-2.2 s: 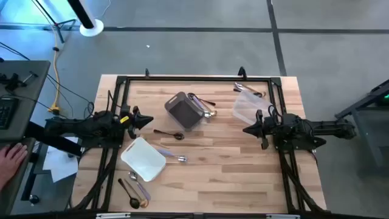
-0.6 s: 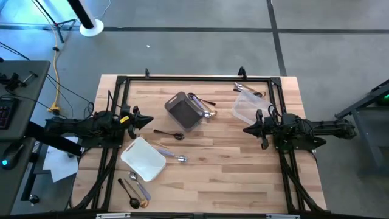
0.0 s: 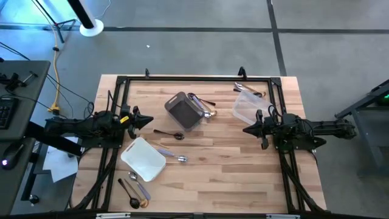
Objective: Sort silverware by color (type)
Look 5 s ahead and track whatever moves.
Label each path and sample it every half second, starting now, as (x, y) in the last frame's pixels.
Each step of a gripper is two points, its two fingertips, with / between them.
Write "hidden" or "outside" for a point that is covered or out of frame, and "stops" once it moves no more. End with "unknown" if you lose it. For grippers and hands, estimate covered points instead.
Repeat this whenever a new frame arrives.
robot's right gripper: (242, 130)/(242, 130) (242, 130)/(242, 130) (242, 130)/(242, 130) (242, 130)/(242, 130) (250, 119)/(250, 119) (263, 100)/(263, 100) (261, 77)/(261, 77) (251, 68)/(251, 68) (229, 83)/(229, 83) (211, 101)/(213, 100) (208, 108)/(213, 106)

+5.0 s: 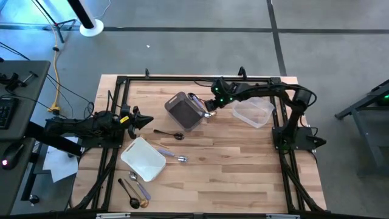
gold spoon: (207, 108) (207, 108) (207, 108) (208, 107) (209, 106) (211, 107) (214, 110) (215, 105) (218, 97) (228, 99) (224, 104)
robot's right gripper: (208, 108)/(213, 106) (207, 100)/(211, 98) (206, 107)/(211, 106) (208, 110)/(213, 108) (214, 108)/(214, 108) (213, 110)/(213, 110) (219, 116)/(219, 116) (218, 114)/(218, 114) (221, 99)/(221, 99) (231, 103)/(231, 103) (222, 111)/(222, 111)

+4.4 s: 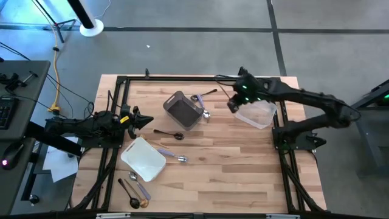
gold spoon: (229, 98) (225, 103) (221, 108) (219, 108) (209, 107) (194, 108) (193, 107) (192, 107) (190, 107) (188, 107) (186, 108)
robot's left gripper: (154, 119)/(154, 119) (154, 119)/(154, 119) (154, 119)/(154, 119) (152, 114)/(152, 114) (158, 107)/(158, 107) (180, 101)/(180, 103) (190, 99)/(191, 106) (195, 101)/(196, 109) (195, 103)/(195, 104) (193, 102)/(193, 102) (189, 106)/(189, 106)
robot's right gripper: (231, 101)/(231, 101) (223, 110)/(223, 110) (222, 114)/(222, 114) (222, 115)/(222, 115) (209, 113)/(209, 113) (194, 112)/(194, 112) (194, 111)/(194, 111) (194, 111)/(194, 111) (194, 112)/(194, 112) (195, 110)/(195, 107) (216, 112)/(216, 105)

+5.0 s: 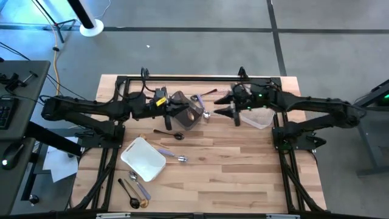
gold spoon: (186, 108) (175, 116) (164, 121) (161, 113) (162, 108) (162, 108) (162, 108) (152, 133) (142, 157) (140, 161) (140, 160)
robot's left gripper: (189, 106)/(189, 106) (181, 115)/(182, 115) (163, 118)/(163, 119) (163, 107)/(163, 108) (163, 105)/(163, 105) (163, 105)/(163, 105) (163, 105)/(163, 105) (161, 131)/(161, 132) (148, 155)/(148, 155) (144, 156)/(144, 157) (143, 158)/(143, 159)
robot's right gripper: (216, 112)/(216, 105) (233, 113)/(232, 105) (230, 111)/(230, 104) (230, 109)/(230, 101) (230, 109)/(230, 101) (230, 106)/(230, 104) stops

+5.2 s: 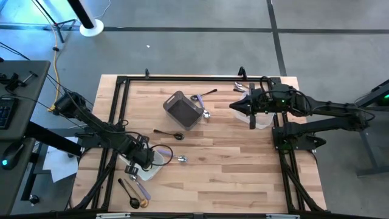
robot's left gripper: (142, 158)/(142, 158) (143, 158)/(142, 159) (142, 159)/(140, 163) (144, 161)/(144, 161) (161, 151)/(161, 151) (175, 129)/(175, 129) (169, 109)/(169, 109) stops

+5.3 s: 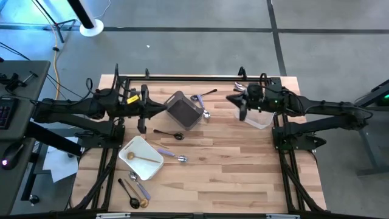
robot's left gripper: (168, 106)/(168, 106) (168, 104)/(168, 104) (166, 94)/(166, 94) stops
robot's right gripper: (227, 95)/(227, 95) (231, 81)/(231, 81) (245, 76)/(245, 76) (246, 87)/(247, 87) (249, 88)/(250, 87) (249, 88)/(253, 87) (250, 91)/(254, 90) (252, 90)/(253, 90) stops

